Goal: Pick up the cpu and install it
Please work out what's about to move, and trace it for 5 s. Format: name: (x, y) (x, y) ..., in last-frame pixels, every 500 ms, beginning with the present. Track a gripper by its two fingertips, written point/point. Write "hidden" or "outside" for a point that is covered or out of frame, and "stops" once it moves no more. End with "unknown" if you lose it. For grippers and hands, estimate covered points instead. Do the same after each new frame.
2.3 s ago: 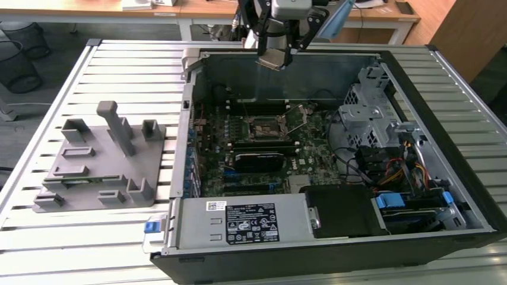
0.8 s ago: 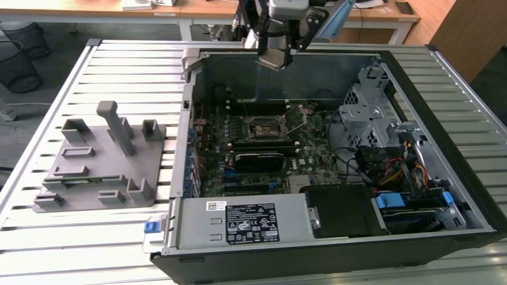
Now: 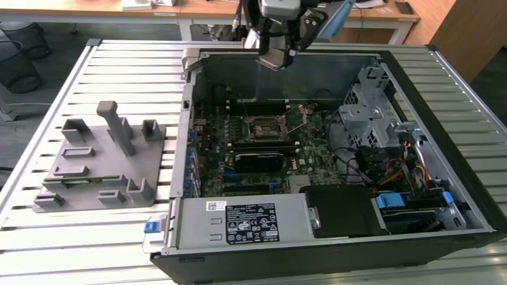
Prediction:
silver CPU chip: (274, 59) (274, 60) (274, 60) (275, 61) (275, 62) (275, 62) (276, 63) (276, 65) (276, 66) stops
gripper: (285, 69)/(265, 59) (285, 70)/(266, 59) (285, 71)/(268, 59) (284, 73)/(268, 60) (284, 74)/(269, 61) (284, 75)/(271, 62) (283, 76)/(272, 62) (282, 77)/(273, 63) (282, 78)/(274, 64) (281, 81)/(274, 66) (280, 83)/(274, 69)

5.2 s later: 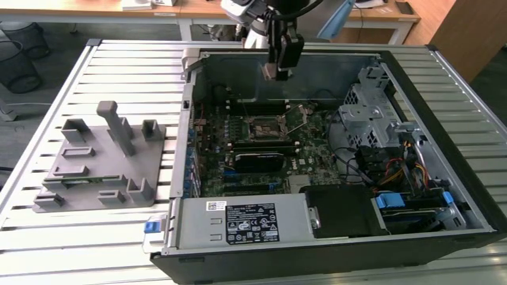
silver CPU chip: (276, 70) (276, 72) (276, 74) (276, 77) (275, 79) (275, 81) (274, 83) (274, 84) (273, 85) stops
gripper: (280, 84)/(274, 69) (279, 85)/(274, 70) (279, 87)/(273, 72) (279, 90)/(273, 75) (278, 92)/(273, 77) (277, 94)/(273, 79) (277, 95)/(272, 81) (276, 96)/(272, 82) stops

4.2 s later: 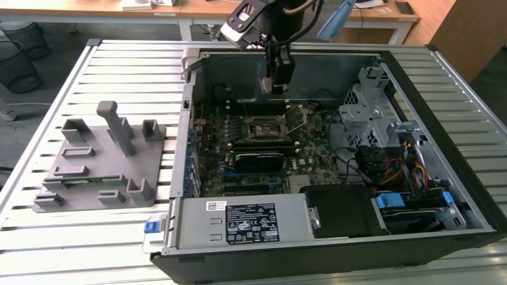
silver CPU chip: (273, 85) (273, 87) (273, 89) (272, 91) (272, 93) (271, 95) (271, 97) (271, 98) (270, 100) stops
gripper: (275, 98)/(271, 83) (275, 98)/(271, 84) (274, 100)/(271, 86) (274, 103)/(270, 89) (274, 106)/(270, 91) (273, 107)/(270, 93) (273, 109)/(269, 94) (272, 110)/(269, 96) (272, 112)/(269, 98) stops

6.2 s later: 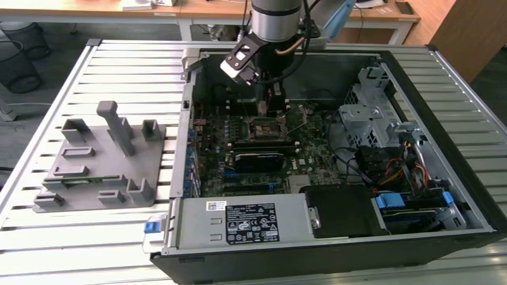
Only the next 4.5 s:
silver CPU chip: (269, 108) (268, 109) (268, 111) (268, 112) (267, 113) (267, 114) (267, 115) (267, 117) stops
gripper: (270, 120)/(267, 106) (270, 122)/(267, 108) (270, 123)/(267, 109) (270, 124)/(266, 110) (269, 126)/(266, 112) (269, 127)/(266, 113) (269, 128)/(266, 114) (269, 129)/(266, 115) stops

